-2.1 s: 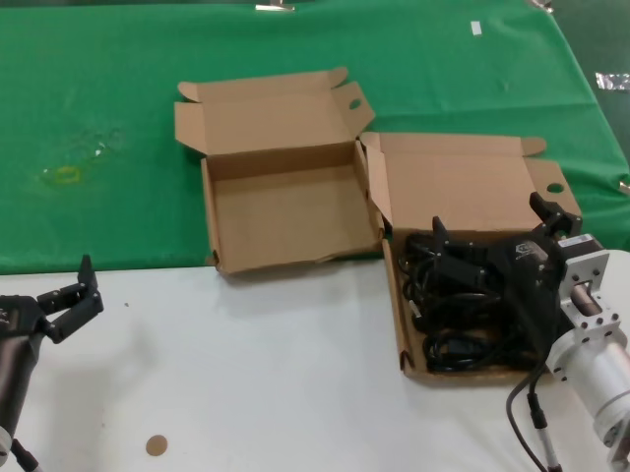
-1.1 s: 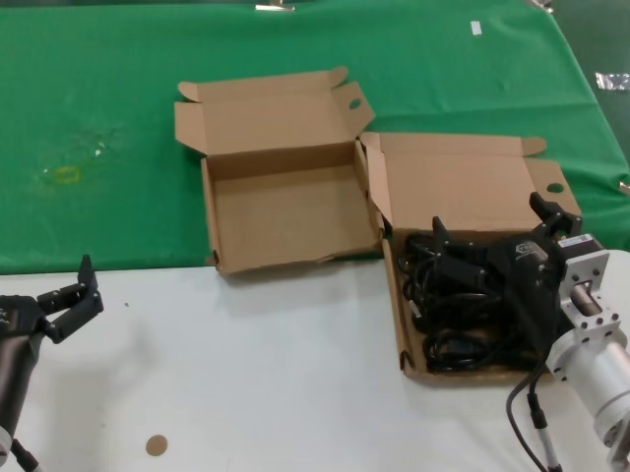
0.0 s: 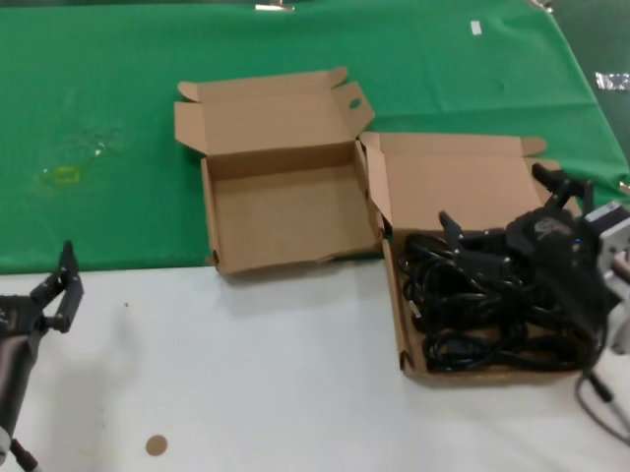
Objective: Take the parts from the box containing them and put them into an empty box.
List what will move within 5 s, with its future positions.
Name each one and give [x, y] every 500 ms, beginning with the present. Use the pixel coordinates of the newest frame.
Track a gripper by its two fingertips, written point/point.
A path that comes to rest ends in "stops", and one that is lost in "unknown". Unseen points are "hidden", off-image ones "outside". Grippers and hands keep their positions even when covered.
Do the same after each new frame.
black coiled power cable: [486, 288] [486, 288] [486, 288] [486, 288] [486, 289] [486, 294] [485, 288] [463, 235] [369, 205] [301, 193] [291, 190]
robot's left gripper: outside/[72, 248] [21, 247]/[54, 244] [32, 245]/[44, 244] stops
robot's right gripper: [448, 218]/[536, 171] [471, 273]/[520, 184] [509, 348]/[513, 246] [523, 345]/[520, 251] [520, 345]/[515, 263] [512, 328]/[510, 283] [508, 310]/[507, 288] [481, 247]/[482, 228] [377, 216]/[378, 197] [301, 203]/[304, 187] [297, 198]/[299, 182]

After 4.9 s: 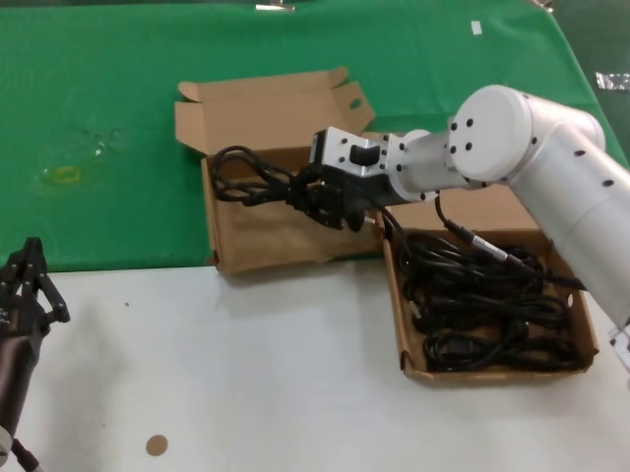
black coiled power cable: [290, 189] [292, 195] [293, 202] stops
robot's left gripper: [34, 244]/[42, 244] [34, 244]/[42, 244] [34, 244]/[42, 244] [33, 244]/[42, 244] [23, 246]/[52, 244] [4, 251]/[68, 247] outside/[81, 252] outside/[89, 256] stops
robot's right gripper: [294, 200]/[297, 184] [303, 201]/[305, 184] [300, 200]/[306, 162] [298, 207]/[309, 145] [277, 223]/[306, 141] [276, 221]/[327, 144] [308, 214]/[377, 152] [366, 214]/[450, 170] [436, 222]/[529, 197] [441, 223]/[534, 199] [441, 223]/[534, 199]

